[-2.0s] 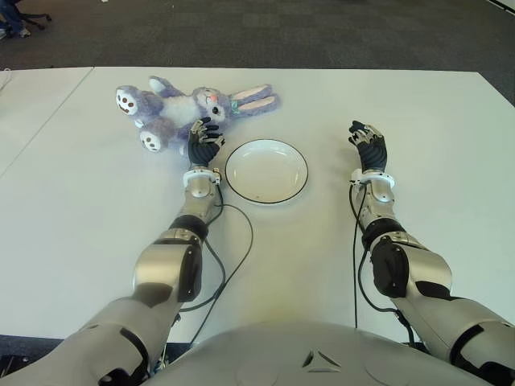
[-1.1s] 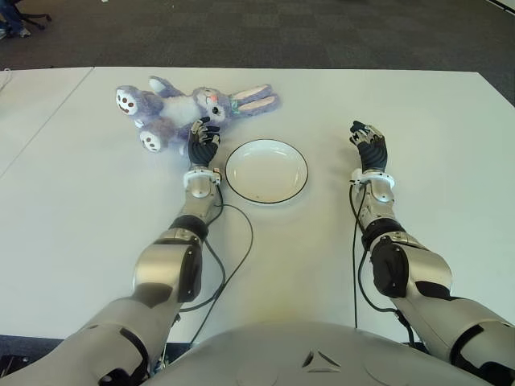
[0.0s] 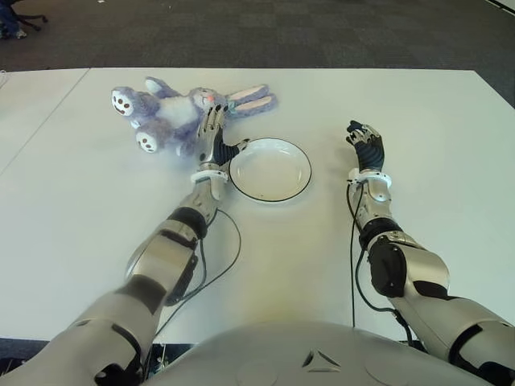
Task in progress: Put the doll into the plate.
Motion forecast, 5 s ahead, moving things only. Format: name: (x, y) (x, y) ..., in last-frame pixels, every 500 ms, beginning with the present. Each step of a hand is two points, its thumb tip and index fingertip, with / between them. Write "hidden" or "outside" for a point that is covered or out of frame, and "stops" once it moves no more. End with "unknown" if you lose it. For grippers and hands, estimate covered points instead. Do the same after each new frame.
purple plush bunny: (183, 113) (178, 110) (173, 107) (171, 105) (172, 107) (172, 108) (172, 108) (172, 108) (172, 108) (163, 107) (153, 105)
left robot hand: (247, 142)/(225, 107) (229, 140)/(211, 108) (222, 136)/(206, 100) (216, 125)/(204, 87) (221, 121)/(212, 81) (230, 113)/(226, 70) (227, 116)/(227, 71) (212, 126)/(216, 80) (196, 140)/(194, 95) (176, 145)/(171, 103) (164, 144)/(155, 106)

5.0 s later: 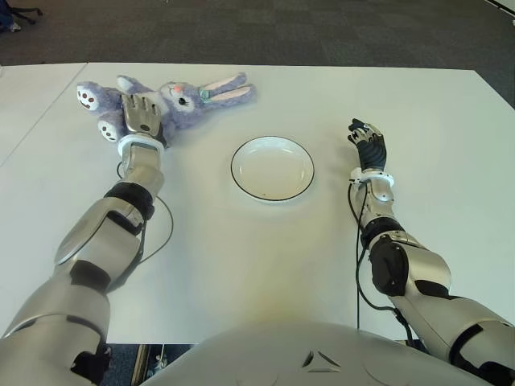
purple plush bunny: (154, 105) (146, 105) (142, 106) (139, 107) (139, 111) (137, 115) (144, 114) (149, 110) (144, 108) stops
left robot hand: (165, 144)/(156, 106) (157, 142)/(148, 106) (152, 140)/(144, 107) (147, 138)/(140, 108) (145, 135)/(139, 110) (140, 131)/(134, 112) (148, 132)/(143, 111) (159, 132)/(159, 111) (177, 132)/(183, 113) (190, 138)/(197, 116) (196, 135)/(202, 113)

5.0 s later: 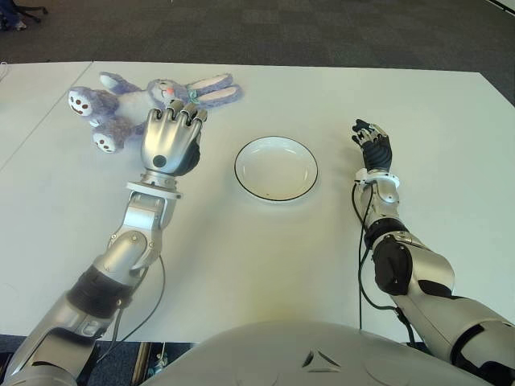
purple plush bunny: (143, 108) (143, 108) (144, 107) (146, 107) (152, 105) (159, 103) (165, 101) (167, 101) (167, 101) (176, 100) (183, 98)
left robot hand: (196, 135)/(203, 113) (171, 136)/(153, 100) (152, 142)/(120, 100) (143, 157)/(109, 122) (142, 157)/(109, 126) (144, 148)/(119, 121) (145, 140)/(131, 117) (142, 135)/(134, 115) (141, 133)/(131, 116) (156, 130)/(149, 113) (171, 125)/(169, 108)

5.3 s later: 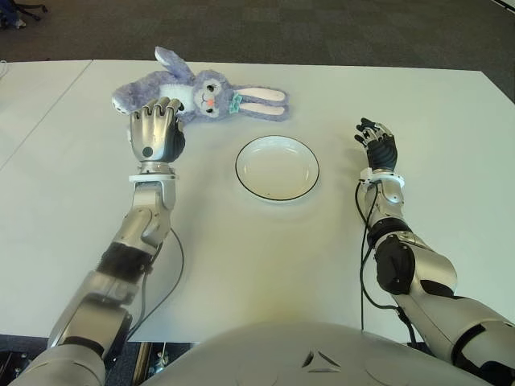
left robot hand: (180, 121)/(180, 105) (196, 112)/(200, 87) (203, 107)/(209, 78) (173, 58)/(150, 35) (152, 21)/(104, 0) (155, 48)/(118, 12) (163, 86)/(136, 47) (179, 117)/(150, 89) (193, 140)/(167, 117) stops

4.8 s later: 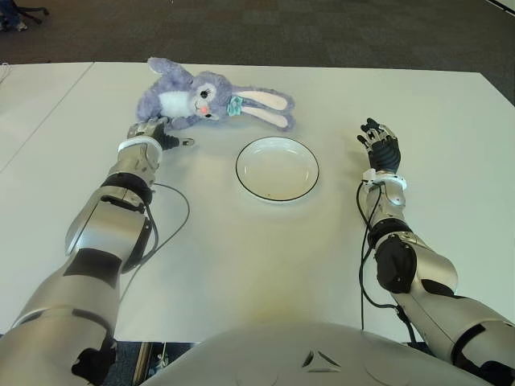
purple plush bunny: (196, 100) (196, 100) (219, 105) (234, 113) (240, 117) (245, 122) (250, 127) (246, 117) (239, 106) stops
left robot hand: (194, 142)/(168, 120) (196, 141)/(170, 119) (206, 146)/(190, 120) (218, 170)/(208, 138) (225, 191)/(223, 156) (232, 213)/(237, 174) (239, 235)/(251, 192) (216, 166)/(223, 109) (130, 88)/(75, 31) (97, 47)/(20, 0) (100, 33)/(27, 0)

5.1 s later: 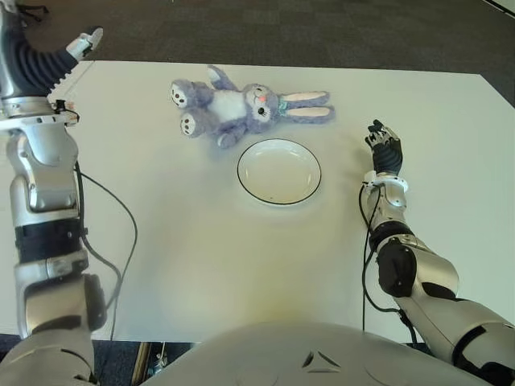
purple plush bunny: (239, 108) (237, 107) (241, 109) (245, 110) (253, 111) (260, 113) (278, 118) (283, 119) stops
left robot hand: (101, 30)/(28, 0) (164, 30)/(115, 0) (181, 70)/(148, 43) (199, 104)/(179, 83) (213, 114)/(193, 104) (226, 120)/(204, 116) (246, 119)/(234, 107) (255, 114)/(245, 100) (261, 109)/(250, 96) (263, 111)/(251, 99) (264, 113)/(252, 101)

